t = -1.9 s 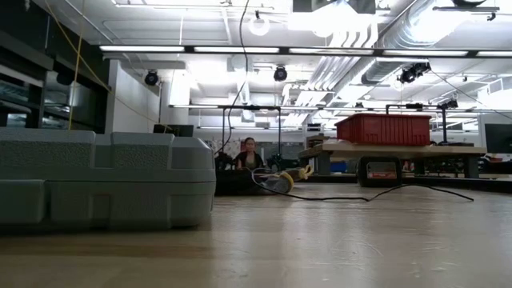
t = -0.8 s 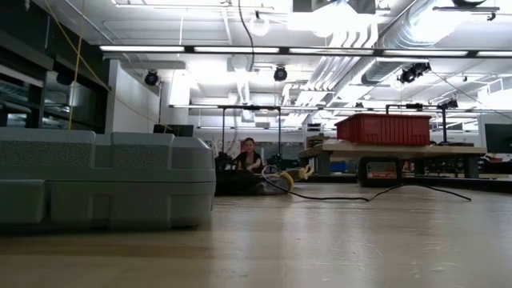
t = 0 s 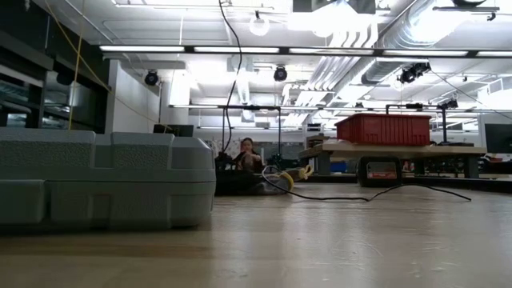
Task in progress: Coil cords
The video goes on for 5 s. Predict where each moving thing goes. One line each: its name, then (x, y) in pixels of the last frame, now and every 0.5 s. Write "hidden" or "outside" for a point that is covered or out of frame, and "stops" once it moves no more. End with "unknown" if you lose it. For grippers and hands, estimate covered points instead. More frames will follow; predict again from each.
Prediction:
black cord: (266, 180) (266, 180) (268, 172) (268, 172) (268, 172) (268, 172) (269, 171) (260, 156) (244, 132) (272, 134) (266, 132)

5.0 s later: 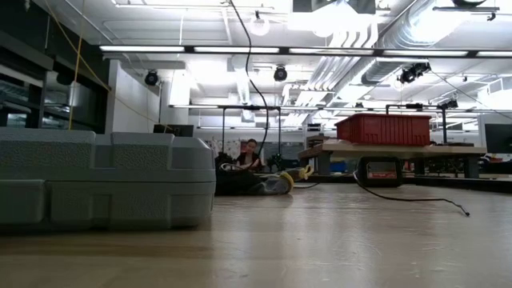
black cord: (266, 132) (266, 132) (262, 132) (258, 132) (255, 132) (254, 133) (252, 133) (253, 139) (284, 114) (285, 110) (298, 133)

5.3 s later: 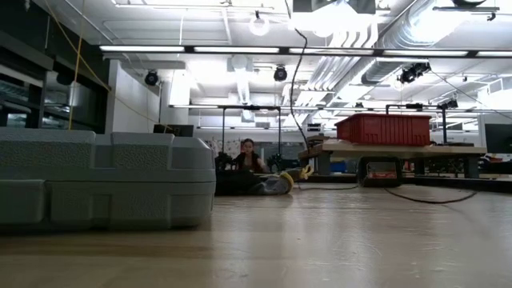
black cord: (308, 150) (301, 152) (311, 154) (312, 151) (310, 150) (309, 150) (306, 152) (301, 153) (295, 151) (289, 149) (289, 149)

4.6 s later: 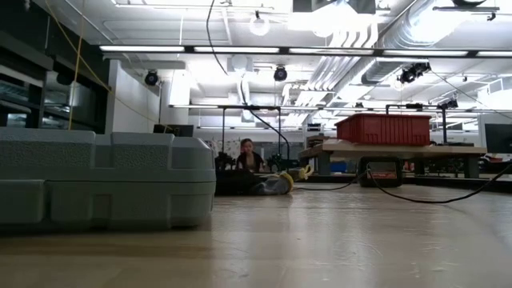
black cord: (288, 149) (290, 149) (292, 149) (287, 145) (290, 144) (289, 143) (287, 143) (288, 144) (285, 142) (281, 142) (268, 142)

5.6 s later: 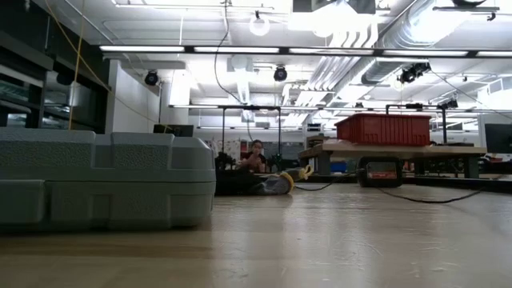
black cord: (253, 141) (244, 138) (242, 138) (242, 138) (240, 138) (255, 141) (264, 142) stops

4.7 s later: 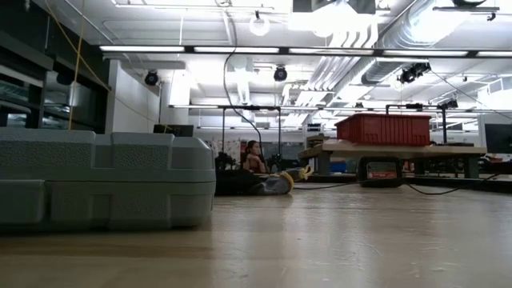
black cord: (260, 141) (267, 141) (267, 141) (267, 141) (269, 140) (275, 139) (281, 138) (285, 141) (294, 139) (305, 134) (309, 133)

